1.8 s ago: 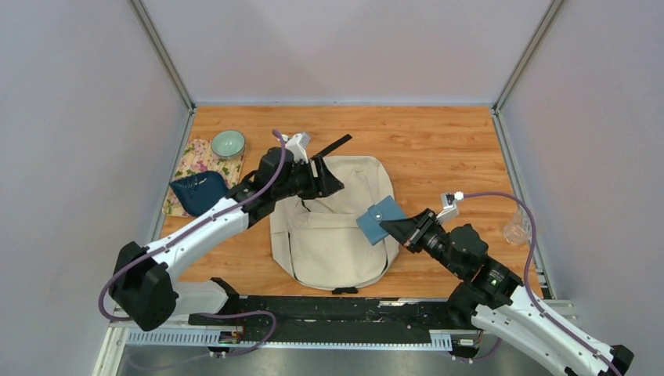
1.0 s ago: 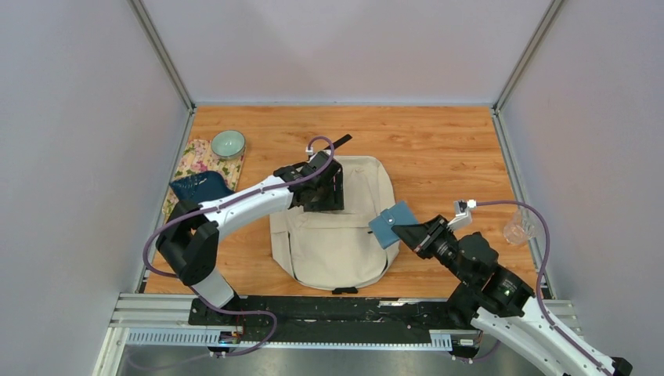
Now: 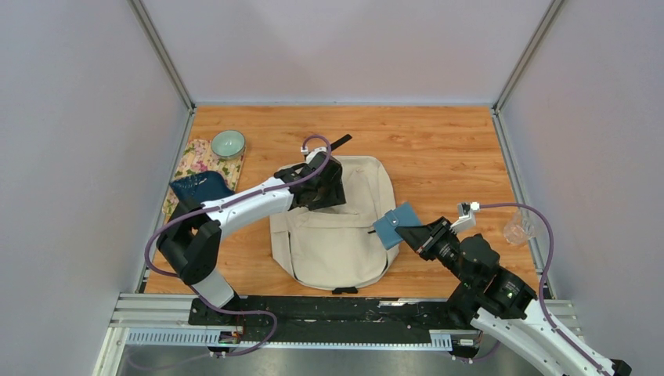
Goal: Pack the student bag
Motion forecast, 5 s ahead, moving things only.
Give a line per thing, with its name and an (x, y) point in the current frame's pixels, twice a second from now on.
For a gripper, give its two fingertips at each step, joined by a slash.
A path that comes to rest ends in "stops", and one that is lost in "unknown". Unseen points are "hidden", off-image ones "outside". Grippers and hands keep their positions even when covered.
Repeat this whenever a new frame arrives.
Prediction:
blue wallet: (397, 225) (397, 225) (375, 231) (350, 231) (344, 227) (337, 223) (340, 216) (341, 210) hidden hidden hidden
robot's left gripper: (326, 204)/(343, 200) (332, 202)/(332, 202) (334, 195)/(334, 195) (329, 194)/(329, 194) (326, 194)/(326, 194) (323, 197)/(323, 197) (324, 195)/(324, 195) (327, 195)/(327, 195) (326, 192)/(326, 192) (325, 199)/(325, 198) (326, 200)/(326, 200)
robot's right gripper: (398, 229)/(398, 230) (397, 229)/(398, 230) (376, 233)/(377, 233) (351, 232)/(352, 233) (340, 237)/(340, 237) (338, 222)/(338, 222) (344, 210)/(344, 211) (333, 194)/(333, 194) (333, 193)/(342, 199) (351, 209)/(354, 211) (338, 206)/(338, 206)

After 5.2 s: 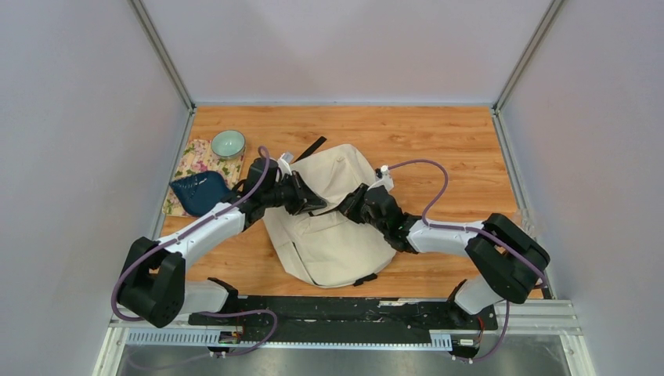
robot's left gripper: (325, 204)/(325, 203) (314, 207)/(325, 200) (282, 225)/(301, 218) (282, 225)/(301, 218) (294, 218)/(294, 218) stops
robot's right gripper: (335, 202)/(336, 202) (351, 221)/(358, 223) (340, 215)/(348, 216) (324, 218)/(333, 218) (314, 217)/(325, 216) (301, 210)/(313, 206) (306, 213)/(313, 210) (318, 210)/(318, 210) (339, 207)/(339, 207) (357, 202)/(357, 202) (364, 198)/(364, 198)

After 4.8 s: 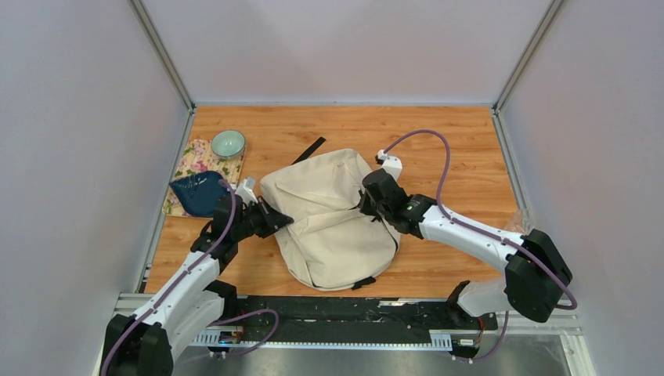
robot's left gripper: (291, 219)/(291, 219) (288, 219)/(288, 219) (288, 222)/(288, 222) (282, 214)/(293, 209) (287, 229)/(299, 224) (298, 230)/(298, 230) (294, 228)/(294, 228) (290, 229)/(290, 229) (288, 232)/(290, 231) stops
robot's right gripper: (363, 199)/(363, 199) (370, 201)/(370, 201) (372, 200)/(372, 200) (362, 209)/(362, 209) (363, 212)/(363, 212) (363, 211)/(363, 211) (375, 208)/(375, 208) (378, 209)/(381, 210) (380, 210)/(387, 214) (359, 208)/(362, 209) (362, 208)/(369, 210)

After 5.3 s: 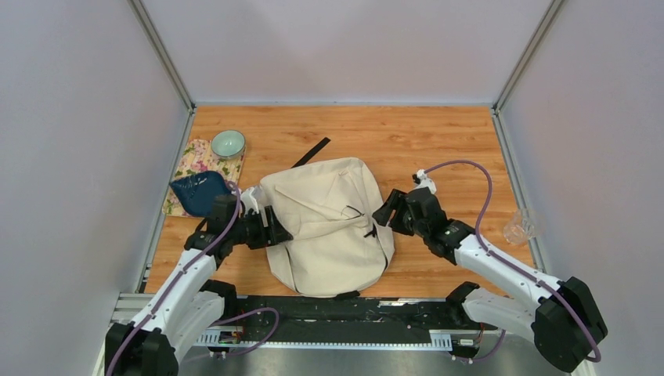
cream backpack: (326, 226) (325, 226) (333, 223) (342, 216) (348, 210) stops
robot's left gripper: (276, 240)/(291, 236) (269, 246)/(286, 242) (289, 245)/(303, 240) (307, 216)/(320, 212) (318, 214)/(330, 210) (322, 213)/(335, 209) (312, 212)/(327, 210) (292, 220)/(310, 219) (293, 238)/(310, 235) (296, 237)/(313, 235) (272, 232)/(292, 228)
robot's right gripper: (374, 214)/(390, 220) (368, 232)/(385, 236) (368, 231)/(382, 238) (373, 230)/(387, 237) (370, 225)/(384, 232) (365, 227)/(379, 234) (350, 239)/(364, 245) (400, 202)/(415, 212) (397, 233)/(411, 243) (383, 244)/(391, 249) (397, 229)/(414, 239)

